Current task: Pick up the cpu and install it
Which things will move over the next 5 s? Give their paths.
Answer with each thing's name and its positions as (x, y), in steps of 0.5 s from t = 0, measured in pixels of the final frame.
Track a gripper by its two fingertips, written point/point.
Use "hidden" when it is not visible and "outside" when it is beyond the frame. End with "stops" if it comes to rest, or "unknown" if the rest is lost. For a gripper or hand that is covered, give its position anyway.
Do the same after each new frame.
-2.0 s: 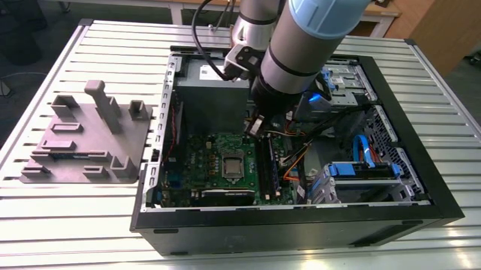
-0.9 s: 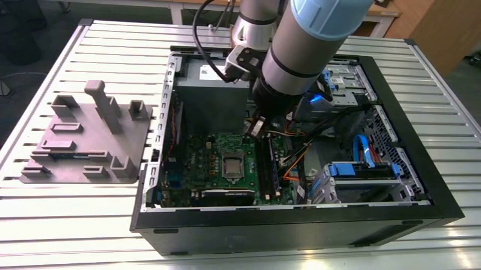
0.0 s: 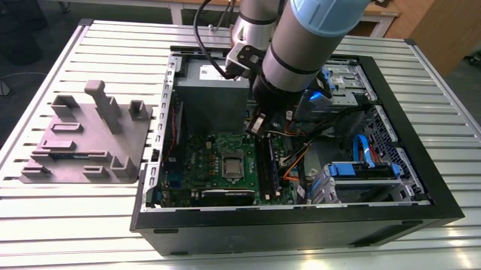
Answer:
gripper: (257, 130)/(257, 131) (256, 130)/(256, 130) (255, 130)/(255, 130) (255, 131)/(255, 131) (255, 133)/(255, 133) (255, 135)/(255, 136) (254, 138)/(254, 138) (253, 140)/(253, 140) (253, 142)/(253, 142) stops

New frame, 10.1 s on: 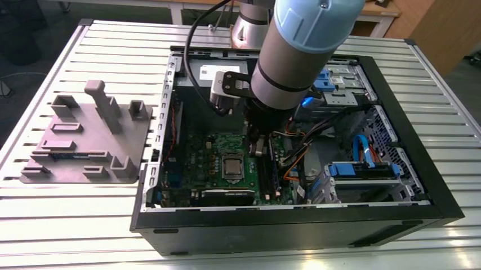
gripper: (251, 148)/(251, 148) (251, 151)/(251, 151) (251, 152)/(251, 152) (251, 154)/(251, 154) (251, 158)/(251, 158) (251, 160)/(251, 160) (251, 161)/(251, 161) (251, 163)/(251, 163) (251, 165)/(251, 165) stops

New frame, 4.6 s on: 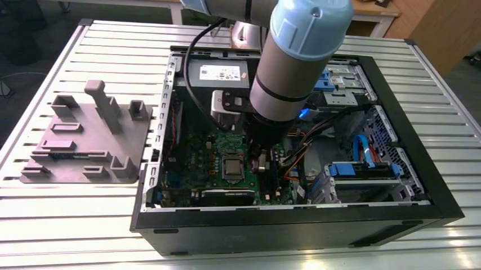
gripper: (251, 167)/(251, 167) (252, 168)/(252, 168) (252, 169)/(252, 169) (252, 170)/(252, 170) (252, 172)/(252, 172) (251, 172)/(252, 172) (252, 173)/(252, 173) (251, 174)/(251, 174) stops

